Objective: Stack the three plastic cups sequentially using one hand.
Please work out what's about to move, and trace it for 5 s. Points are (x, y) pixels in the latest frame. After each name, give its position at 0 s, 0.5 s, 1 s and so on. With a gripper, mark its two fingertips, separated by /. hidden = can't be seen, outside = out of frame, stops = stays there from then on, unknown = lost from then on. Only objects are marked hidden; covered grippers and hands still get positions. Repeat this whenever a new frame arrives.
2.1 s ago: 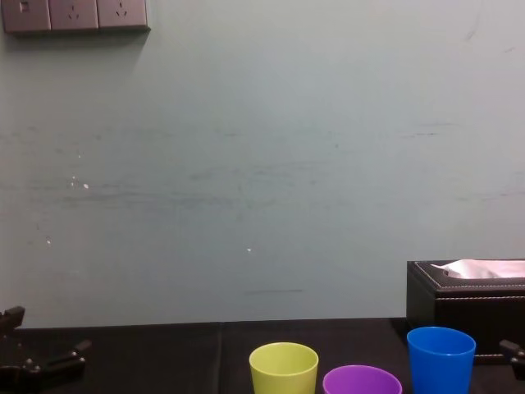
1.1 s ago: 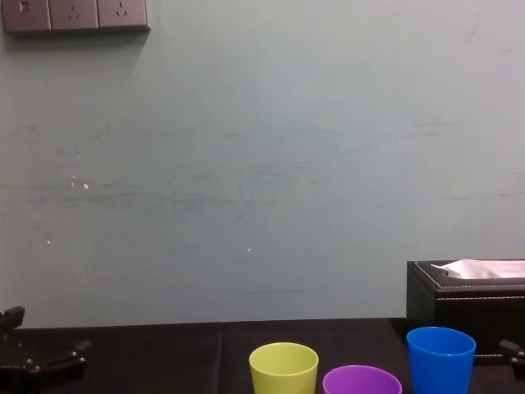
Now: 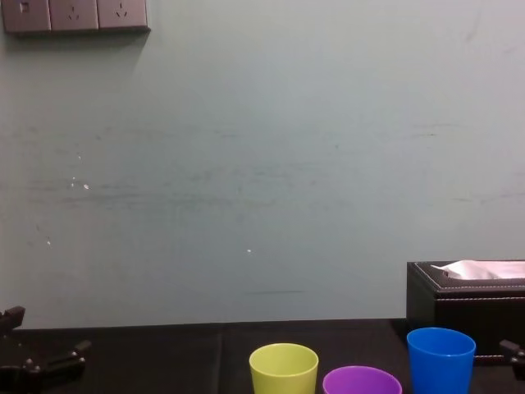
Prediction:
blue plastic cup: (441, 372) (441, 372) (441, 372) (441, 372) (441, 372) (441, 372) (441, 372) (440, 372) (439, 372) (438, 362) (426, 319)
right gripper: (503, 346)/(523, 324) (500, 348)/(523, 326) (478, 384)/(521, 356) (450, 392)/(505, 368) (431, 392)/(488, 371) (420, 392)/(479, 371) (414, 392)/(472, 369) (411, 392)/(466, 367) (414, 392)/(459, 369) (418, 381)/(454, 359) (406, 334)/(438, 316)

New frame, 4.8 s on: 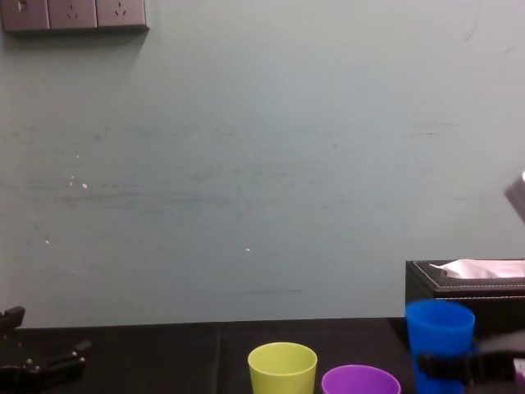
blue plastic cup: (440, 346) (404, 279) (339, 252) (297, 271) (289, 293) (283, 310) (281, 318) (281, 323) (282, 347) (284, 379) (284, 379)
right gripper: (420, 363)/(454, 343) (384, 291)/(415, 275) (319, 263)/(351, 248) (277, 283)/(310, 266) (269, 306)/(302, 288) (263, 324)/(296, 304) (261, 332)/(293, 313) (259, 337)/(293, 317) (257, 338)/(300, 314) (262, 334)/(317, 307) (303, 310)/(358, 287)

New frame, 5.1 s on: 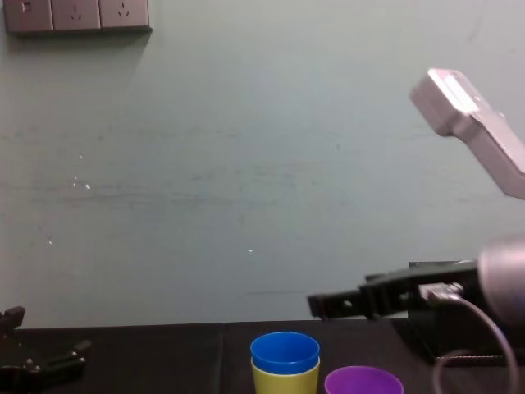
right gripper: (311, 305)/(367, 283) (374, 338)/(431, 309) (401, 373)/(455, 349) (403, 392)/(455, 392) (383, 392)/(437, 392) (370, 392)/(428, 392) (360, 392)/(420, 392) (351, 392)/(412, 392) (344, 392)/(406, 392) (339, 392)/(401, 392) (332, 392)/(395, 392)

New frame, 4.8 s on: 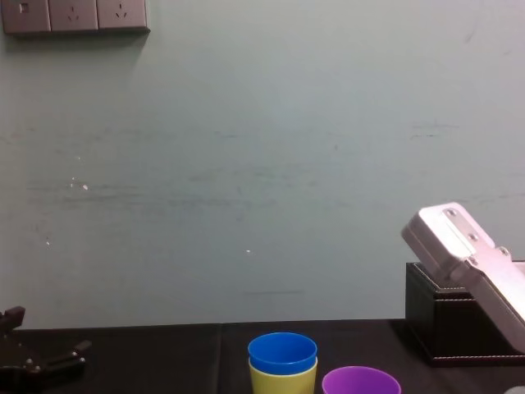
purple plastic cup: (362, 392) (362, 392) (362, 392) (359, 392) (360, 392) (365, 339) (347, 293) (313, 282) (297, 285) (291, 294) (285, 303)
right gripper: (336, 392)/(398, 392) (327, 392)/(390, 392) (324, 392)/(386, 392) (327, 392)/(376, 392) (330, 392)/(376, 392) (334, 347)/(380, 334) (317, 306)/(361, 286) (283, 293)/(326, 274) (267, 297)/(310, 278) (261, 306)/(304, 286) (255, 315)/(298, 295)

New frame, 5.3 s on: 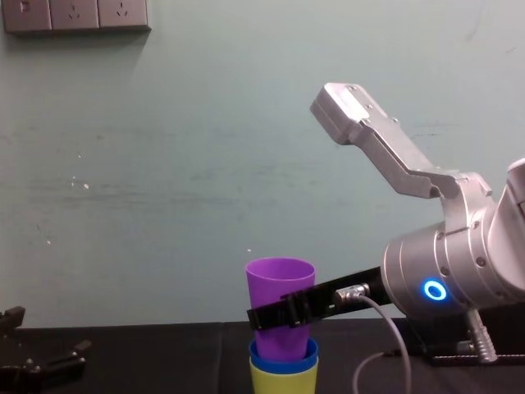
purple plastic cup: (281, 308) (281, 318) (282, 339) (284, 369) stops
right gripper: (251, 321)/(294, 300) (251, 332)/(295, 310) (249, 334)/(300, 310) (248, 331)/(309, 304) (277, 311)/(341, 286) (349, 313)/(417, 293) (394, 348)/(468, 331) (396, 351)/(469, 333) stops

